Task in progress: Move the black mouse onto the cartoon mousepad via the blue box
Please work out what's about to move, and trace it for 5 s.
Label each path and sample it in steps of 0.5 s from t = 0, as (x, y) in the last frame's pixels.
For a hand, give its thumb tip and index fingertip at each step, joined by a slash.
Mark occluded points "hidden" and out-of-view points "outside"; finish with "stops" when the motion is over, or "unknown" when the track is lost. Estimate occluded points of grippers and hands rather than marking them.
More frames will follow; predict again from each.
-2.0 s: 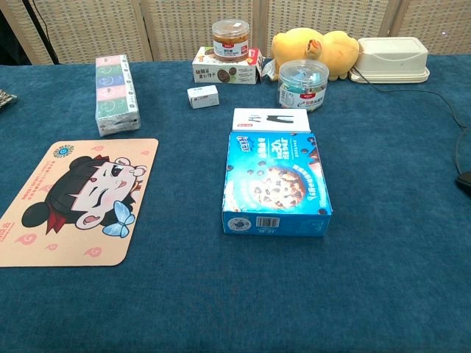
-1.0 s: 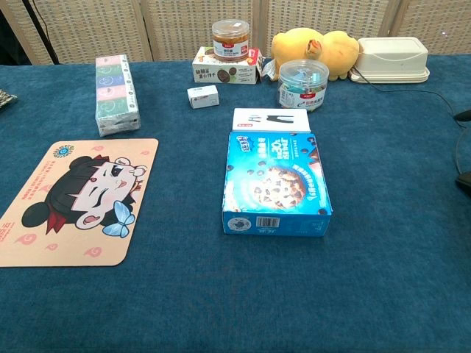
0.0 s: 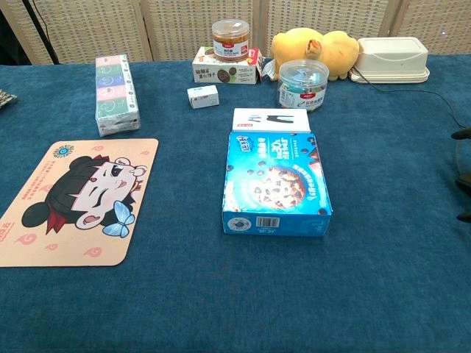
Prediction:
black wired mouse: (470, 185) (470, 185) (470, 184) (469, 179) (414, 135) (291, 129) (257, 165) (257, 175) stops
right robot hand: (457, 217)/(452, 136) (464, 215)/(459, 144) (470, 193)/(460, 159) (464, 179)/(450, 156) (405, 140)/(375, 107) (269, 135)/(252, 104) (235, 174)/(221, 141) (228, 171)/(213, 85) (230, 157)/(214, 53) outside outside

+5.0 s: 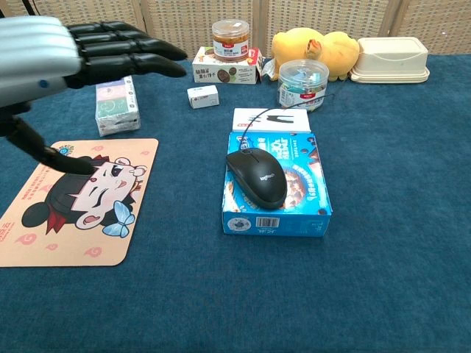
black wired mouse: (258, 177) (258, 177) (258, 177) (258, 177) (258, 177) (247, 170) (192, 149) (97, 145) (77, 186) (80, 190) (82, 191)
left robot hand: (94, 170)/(185, 73) (191, 164)/(276, 118) (210, 177)/(293, 138) (227, 187)/(308, 151) (234, 194)/(306, 165) (232, 185)/(276, 170) (175, 164)/(223, 150) (78, 157)/(127, 146) (57, 196)/(106, 186) (61, 199)/(109, 192) (60, 199)/(118, 187)

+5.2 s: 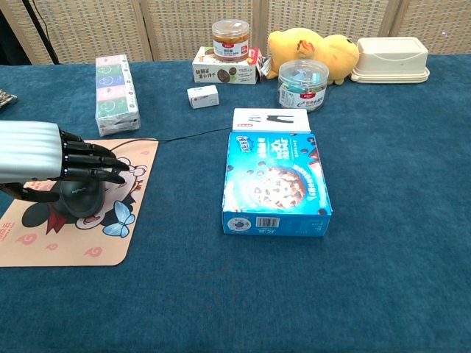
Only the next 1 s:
left robot hand: (59, 197)/(124, 182) (11, 174)/(72, 149) outside

